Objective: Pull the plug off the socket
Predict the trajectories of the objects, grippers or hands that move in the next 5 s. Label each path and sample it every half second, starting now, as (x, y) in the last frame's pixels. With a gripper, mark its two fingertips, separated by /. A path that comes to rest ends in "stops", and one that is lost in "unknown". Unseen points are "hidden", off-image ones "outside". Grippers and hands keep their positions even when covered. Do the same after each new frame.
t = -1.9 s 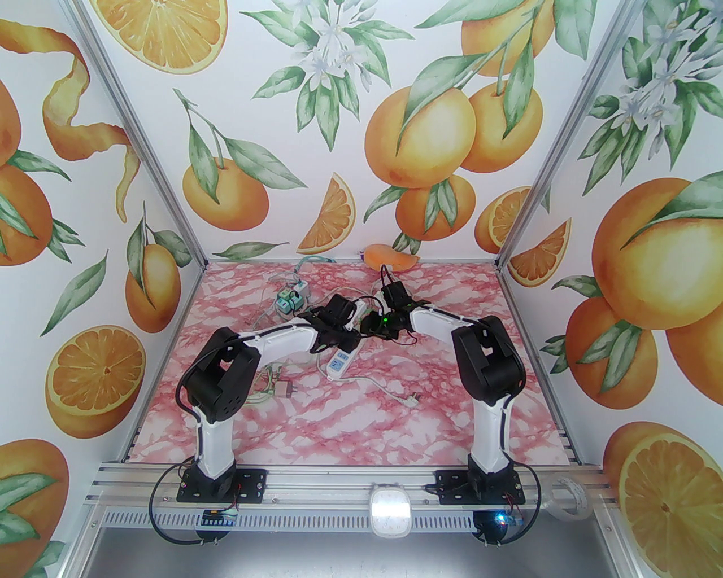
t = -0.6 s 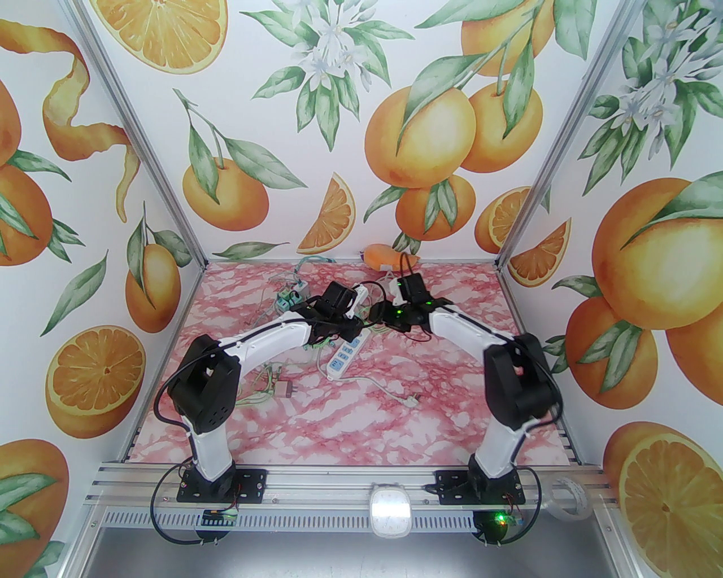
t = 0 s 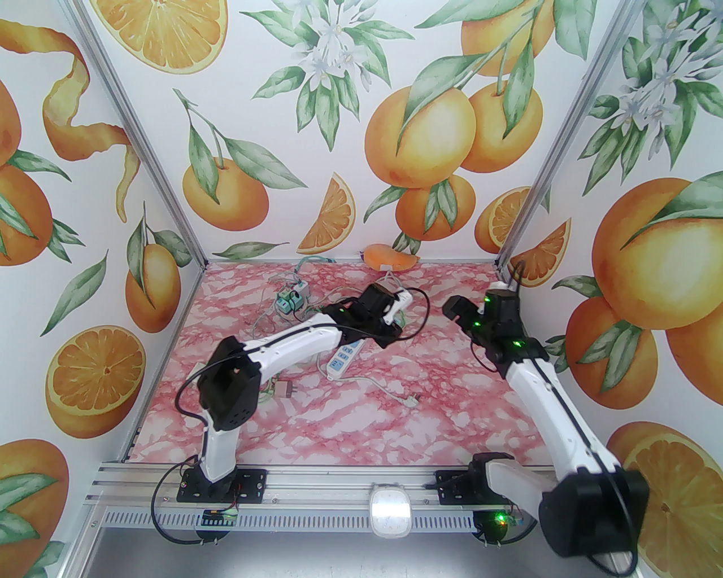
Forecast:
left gripper: (401, 325)/(394, 338) (430, 359)/(421, 370) (434, 360)/(420, 371) (429, 355)/(415, 367) (359, 324)/(353, 338) (298, 306)/(296, 321) (264, 305)/(263, 320) (276, 308)/(276, 323) (288, 302)/(288, 318) (297, 302)/(295, 316) (305, 305)/(301, 317)
right gripper: (448, 303)/(444, 315) (459, 307)/(454, 319) (456, 309)/(452, 322) (450, 312)/(445, 324) (406, 311)/(403, 324) (374, 309)/(371, 324) (360, 306)/(359, 321) (351, 301)/(350, 316) (347, 299)/(346, 314) stops

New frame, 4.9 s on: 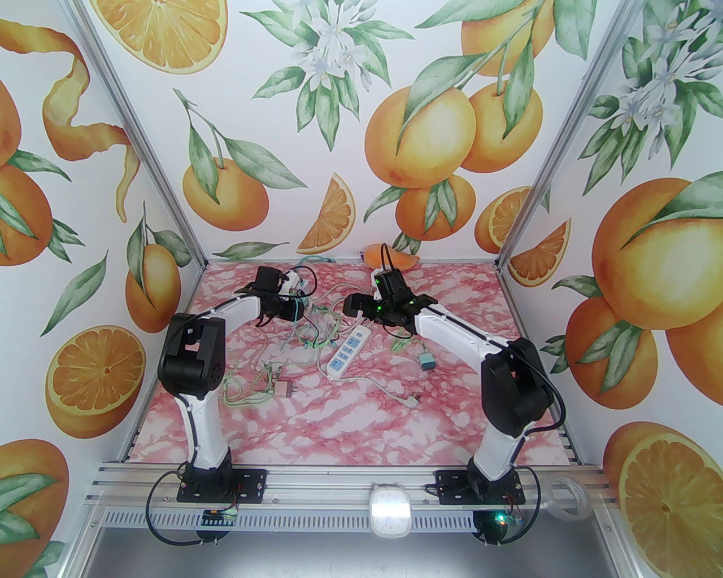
teal charger: (304, 301) (307, 315) (309, 331) (310, 343) stops
round beige socket: hidden (306, 327) (306, 334) (306, 344) stops
teal adapter with black cable: (300, 304) (307, 314) (311, 326) (313, 334) stops
left gripper: (304, 303)/(300, 315) (309, 315)/(304, 326) (312, 329)/(307, 339) (313, 340)/(307, 350) stops
right gripper: (346, 300)/(345, 315) (339, 301)/(338, 316) (330, 304)/(331, 319) (322, 310)/(323, 325) (316, 316)/(320, 330) stops

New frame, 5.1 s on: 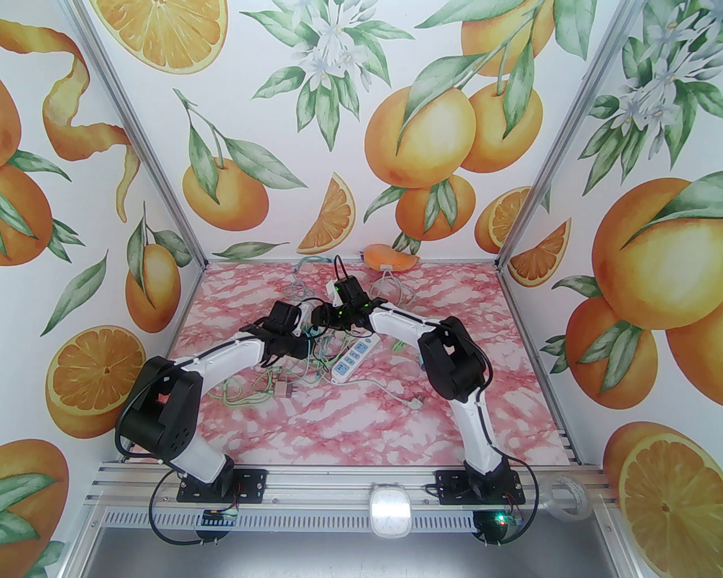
teal charger: (308, 343) (307, 342) (309, 344) (307, 342) (309, 343) (298, 333) (252, 306) (203, 292) hidden hidden (220, 329)
left gripper: (312, 340)/(307, 350) (309, 338)/(306, 349) (312, 341)/(307, 351) (309, 338)/(306, 349) (312, 339)/(307, 350) (300, 327)/(297, 338) (255, 301)/(252, 313) (204, 286)/(204, 299) (206, 292)/(206, 306) (216, 314)/(212, 327) (223, 321)/(217, 333)

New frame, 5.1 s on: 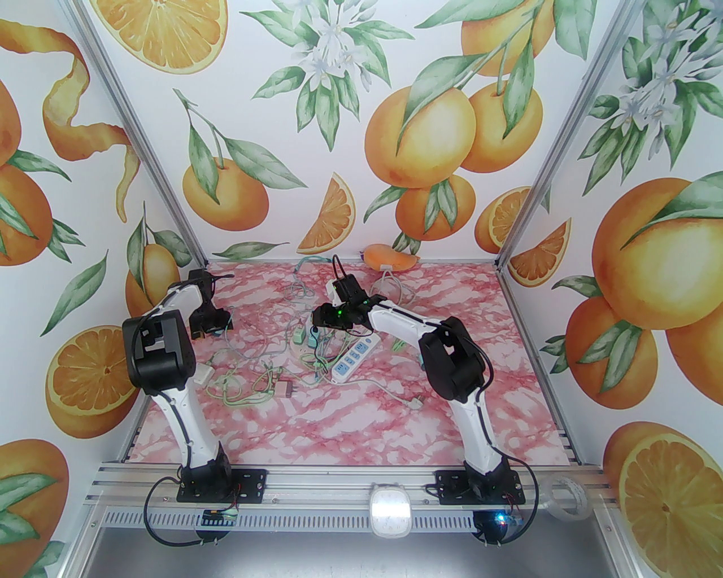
left gripper: (224, 322)/(218, 334) (215, 323)/(211, 339) (212, 301)/(212, 317) (268, 318)/(266, 335) (295, 330)/(293, 347) (302, 337)/(300, 354) (305, 335)/(303, 349) (306, 332)/(304, 344) stops
right gripper: (313, 315)/(317, 325) (313, 315)/(317, 325) (313, 315)/(317, 325) (310, 317)/(313, 330) (310, 319)/(313, 334) (315, 321)/(317, 336) (318, 326)/(320, 340) (318, 324)/(321, 338) (313, 316)/(317, 329) (313, 320)/(317, 332) (314, 328)/(319, 339)

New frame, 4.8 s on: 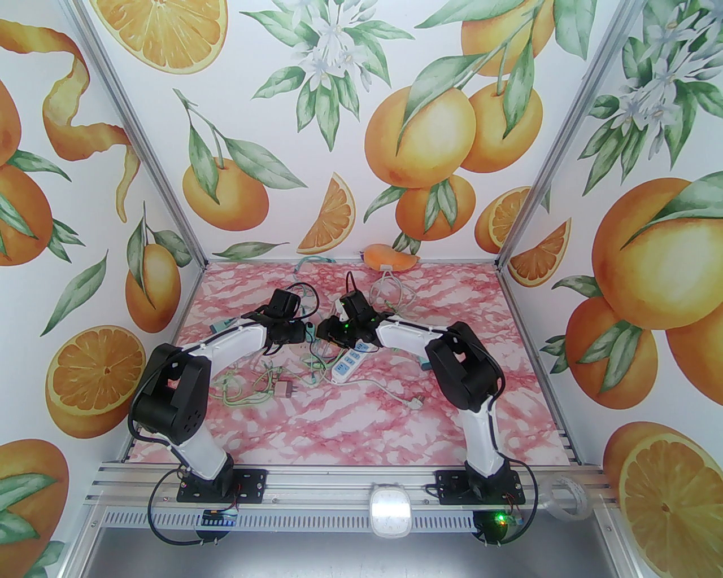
right gripper: (316, 329)/(321, 340) (311, 328)/(315, 338) (308, 327)/(313, 338) (308, 327)/(313, 338) (307, 327)/(312, 337) (306, 326)/(311, 336) (305, 328)/(309, 338) stops

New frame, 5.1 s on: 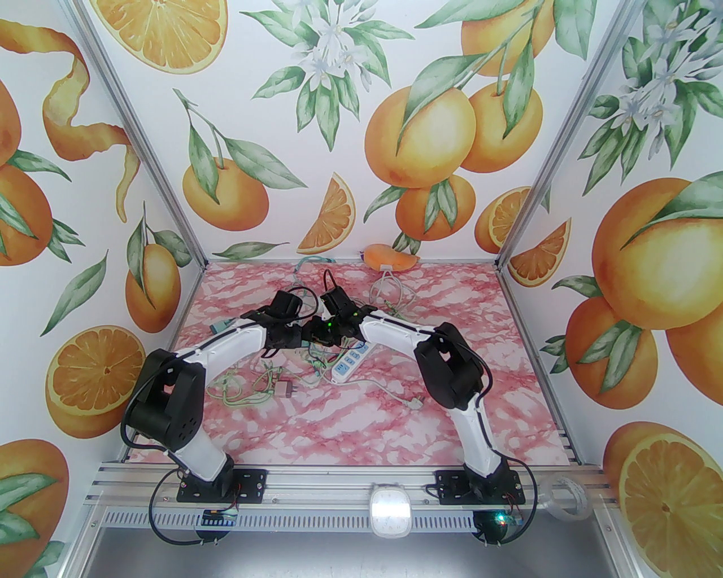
left gripper: (304, 331)/(300, 342) (302, 330)/(299, 341) (296, 327)/(295, 339) (299, 328)/(297, 339) (289, 321)/(286, 332) (259, 304)/(258, 316) (255, 295)/(250, 306) (258, 292)/(251, 302) (260, 285)/(248, 301) (265, 290)/(253, 306) (270, 318)/(258, 333)
right gripper: (300, 331)/(305, 341) (299, 331)/(304, 341) (298, 331)/(303, 341) (298, 331)/(303, 341) (298, 331)/(303, 341) (298, 331)/(303, 341) (298, 331)/(303, 341) (298, 331)/(303, 341) (298, 330)/(303, 342) (305, 327)/(309, 341) (325, 324)/(327, 339)

